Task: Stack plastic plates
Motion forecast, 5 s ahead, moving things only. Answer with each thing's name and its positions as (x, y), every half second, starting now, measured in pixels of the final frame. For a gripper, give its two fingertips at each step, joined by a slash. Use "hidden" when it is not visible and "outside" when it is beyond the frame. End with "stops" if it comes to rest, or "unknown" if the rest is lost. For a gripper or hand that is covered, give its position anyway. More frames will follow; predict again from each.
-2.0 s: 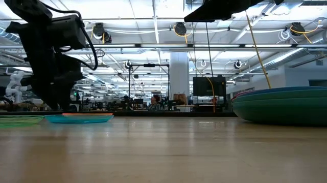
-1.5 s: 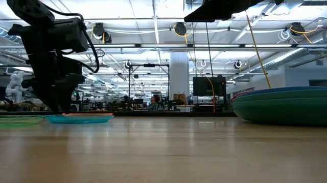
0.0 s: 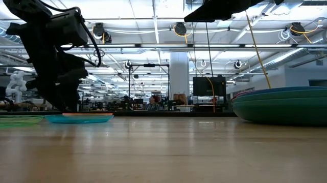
robot's left gripper: (65, 111)/(75, 110) (59, 110)/(70, 111) stops

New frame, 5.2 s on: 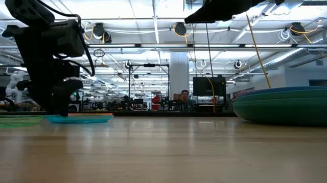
translucent blue plastic plate: (79, 119) (80, 119) (81, 119) (83, 119) (82, 119) (85, 114) (92, 108) (100, 101) (102, 99) (109, 96) (113, 93)
robot's left gripper: (55, 114)/(66, 117) (57, 116)/(68, 118) (59, 116)/(67, 118) (60, 117)/(65, 117) (62, 116)/(64, 117) (66, 110)/(66, 110) (82, 89)/(82, 89) (89, 81)/(89, 81) (90, 80)/(90, 80) (97, 76)/(97, 76) (105, 70)/(105, 70)
robot's right gripper: (187, 19)/(185, 20) (187, 20)/(185, 22) (187, 21)/(185, 22) (187, 21)/(185, 22) (187, 21)/(185, 22) (188, 22)/(186, 24) (184, 16)/(183, 20) (164, 32)/(165, 35) (141, 55)/(143, 57) (139, 73)/(144, 78) (138, 75)/(143, 80)

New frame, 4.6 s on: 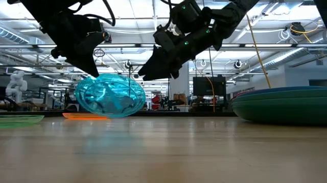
translucent blue plastic plate: (110, 96) (114, 93) (118, 90) (122, 87) (123, 89) (130, 89) (158, 82) (200, 78) (243, 74) (269, 72) hidden
robot's left gripper: (98, 76)/(98, 76) (106, 70)/(106, 70) (107, 69)/(107, 69) (106, 69)/(107, 69) (106, 69)/(109, 68) (108, 61)/(114, 61) (111, 42)/(115, 43) stops
robot's right gripper: (138, 74)/(143, 79) (138, 75)/(143, 80) (140, 76)/(142, 79) (141, 78)/(141, 78) (141, 77)/(141, 78) (142, 80)/(143, 80) (174, 66)/(174, 66) (239, 56)/(239, 56) (264, 59)/(264, 59) (264, 61)/(265, 62) (257, 60)/(259, 61)

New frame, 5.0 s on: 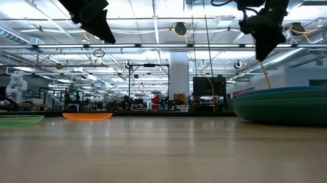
translucent orange plastic plate: (87, 116) (87, 116) (87, 116) (87, 116) (87, 116) (87, 116) (87, 116) (87, 116) (87, 116) (91, 115) (110, 103)
robot's left gripper: (110, 41)/(115, 42) (104, 46)/(108, 47) (103, 61)/(103, 62) (110, 86)/(107, 89) (104, 106)/(102, 109) (94, 116)/(90, 119) (93, 104)/(89, 107) (90, 114)/(87, 117) (90, 115)/(88, 119) (91, 116)/(91, 117) (106, 100)/(106, 100)
robot's right gripper: (257, 60)/(259, 61) (217, 55)/(219, 58) (198, 10)/(197, 16) (205, 0)/(202, 6) (208, 8)/(205, 13) (208, 11)/(205, 16) (207, 14)/(205, 19) (207, 15)/(205, 20) (207, 15)/(205, 20) (207, 15)/(205, 20) (205, 17)/(204, 21)

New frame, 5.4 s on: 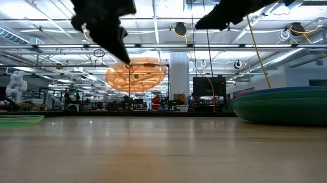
translucent orange plastic plate: (135, 75) (137, 68) (139, 61) (143, 56) (148, 50) (150, 44) (153, 43) (162, 46) (182, 53) (238, 66) (272, 71)
robot's left gripper: (127, 64)/(127, 64) (128, 45)/(128, 45) (125, 36)/(125, 36) (130, 36)/(130, 36) (139, 22)/(139, 22) (137, 21)/(137, 21) (137, 21)/(137, 21) (140, 24)/(137, 20) (136, 22)/(133, 20) (126, 22)/(123, 19) (123, 16)/(119, 13)
robot's right gripper: (197, 23)/(196, 26) (175, 10)/(173, 13) (161, 17)/(158, 20) (164, 20)/(160, 23) (166, 23)/(162, 26) (166, 23)/(162, 26) (165, 25)/(164, 26) (164, 25)/(164, 25) (179, 40)/(179, 40) (237, 54)/(237, 54) (256, 62)/(256, 62)

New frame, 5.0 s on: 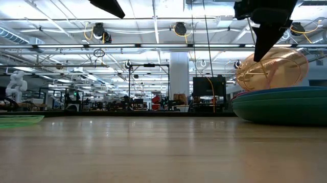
translucent green plastic plate: (12, 121) (12, 121) (12, 121) (12, 121) (12, 121) (12, 121) (12, 121) (12, 121) (14, 121) (21, 122) (27, 123)
robot's left gripper: (123, 16)/(119, 13) (121, 15)/(116, 11) (111, 25)/(107, 21) (90, 51)/(86, 50) (44, 93)/(44, 95) (30, 94)/(30, 96) (21, 105)/(20, 109) (12, 117)/(9, 124) (18, 119)/(16, 126) (30, 119)/(29, 125) (48, 104)/(40, 110)
robot's right gripper: (256, 62)/(256, 62) (256, 67)/(258, 66) (232, 58)/(234, 57) (199, 32)/(201, 34) stops

